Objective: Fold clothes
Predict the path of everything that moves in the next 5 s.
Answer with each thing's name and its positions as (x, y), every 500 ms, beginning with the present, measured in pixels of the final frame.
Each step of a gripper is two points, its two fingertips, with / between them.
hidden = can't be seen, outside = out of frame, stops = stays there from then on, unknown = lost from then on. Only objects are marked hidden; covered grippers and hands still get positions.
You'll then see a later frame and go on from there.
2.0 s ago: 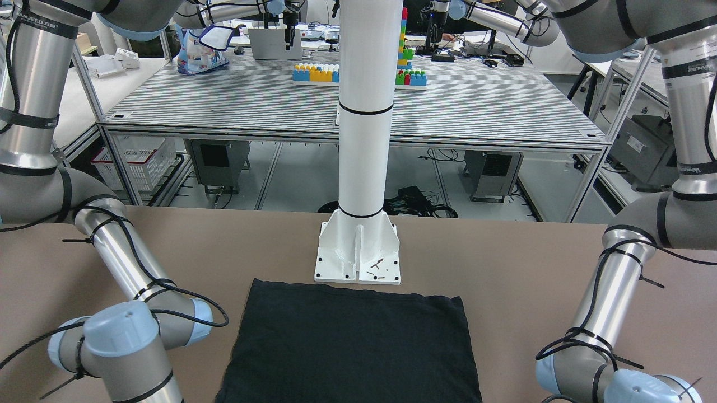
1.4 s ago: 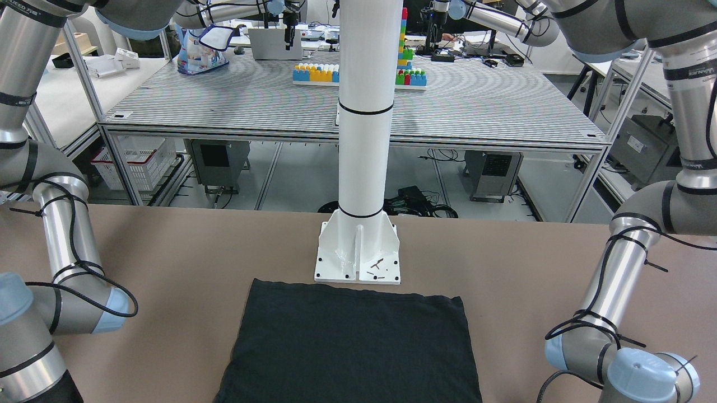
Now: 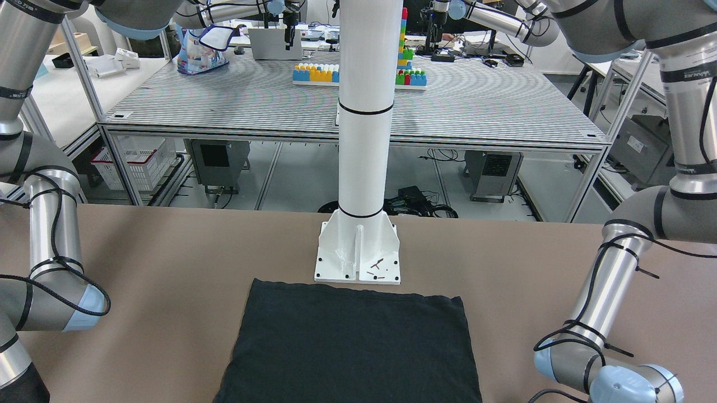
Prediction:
left gripper: outside outside outside outside outside outside outside outside outside (203, 335)/(166, 342) (236, 310)/(203, 320)
right gripper: outside outside outside outside outside outside outside outside outside (477, 373)/(512, 385) (469, 358)/(503, 371)

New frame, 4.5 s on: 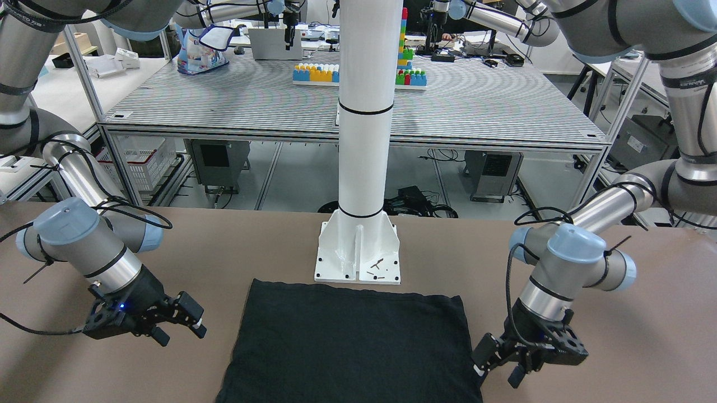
left gripper: (203, 335)/(166, 343) (236, 310)/(203, 320) (266, 287)/(237, 299) (274, 279)/(247, 290) (274, 280)/(248, 290) (272, 282)/(251, 289) (269, 284)/(258, 287) (268, 282)/(265, 284) (273, 277)/(270, 279) stops
right gripper: (477, 373)/(512, 385) (470, 359)/(503, 372) (463, 346)/(495, 359) (463, 346)/(495, 358) (463, 346)/(495, 358) (463, 346)/(495, 358) (464, 346)/(496, 359) (463, 342)/(496, 354) (459, 328)/(491, 341) (454, 316)/(485, 329) (448, 307)/(477, 318)

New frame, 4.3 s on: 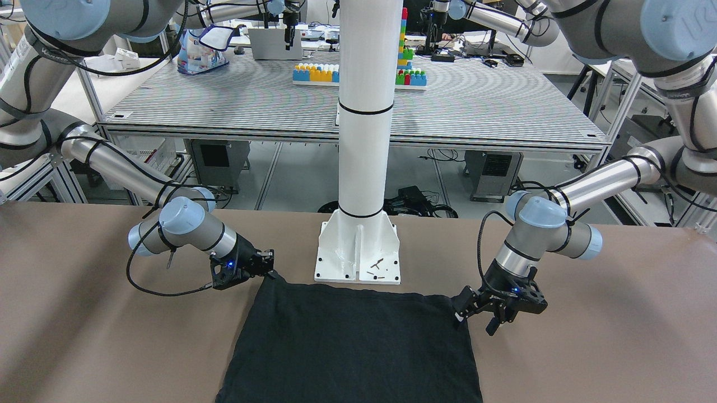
black T-shirt: (352, 347) (352, 347) (352, 347) (352, 346) (350, 339) (349, 331) (347, 324) (348, 318) (349, 312) (349, 328) (348, 348)
left gripper: (276, 274)/(272, 276) (276, 274)/(272, 276) (276, 273)/(272, 276) (275, 270)/(272, 273) (272, 253)/(269, 255) (269, 235)/(266, 238) (265, 219)/(263, 222) (260, 219)/(258, 222) (256, 219)/(253, 222) (242, 259)/(240, 262) (228, 306)/(225, 310)
right gripper: (457, 320)/(488, 334) (451, 311)/(481, 323) (445, 302)/(473, 313) (440, 291)/(466, 301) (438, 273)/(456, 280) (436, 254)/(447, 259) (435, 237)/(438, 239) (439, 229)/(442, 231) (443, 222)/(445, 224) (457, 261)/(460, 264) (471, 309)/(475, 312)

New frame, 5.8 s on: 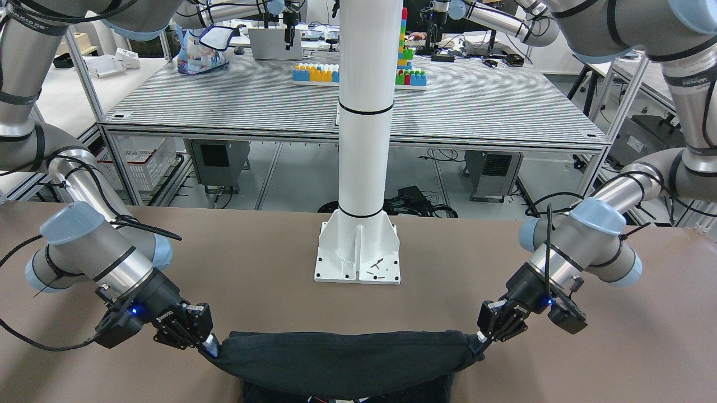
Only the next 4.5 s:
left gripper: (216, 353)/(212, 356) (206, 374)/(201, 376) (196, 395)/(191, 396) (194, 402)/(188, 402) (197, 402)/(190, 402) (202, 402)/(183, 402) (207, 402)/(174, 402) (220, 386)/(189, 385) (235, 367)/(208, 364) (249, 347)/(227, 344)
right gripper: (474, 348)/(478, 351) (485, 371)/(490, 373) (497, 395)/(502, 395) (497, 402)/(504, 402) (492, 402)/(500, 402) (490, 402)/(509, 402) (490, 402)/(522, 402) (492, 402)/(527, 402) (495, 402)/(530, 402) (499, 402)/(533, 402)

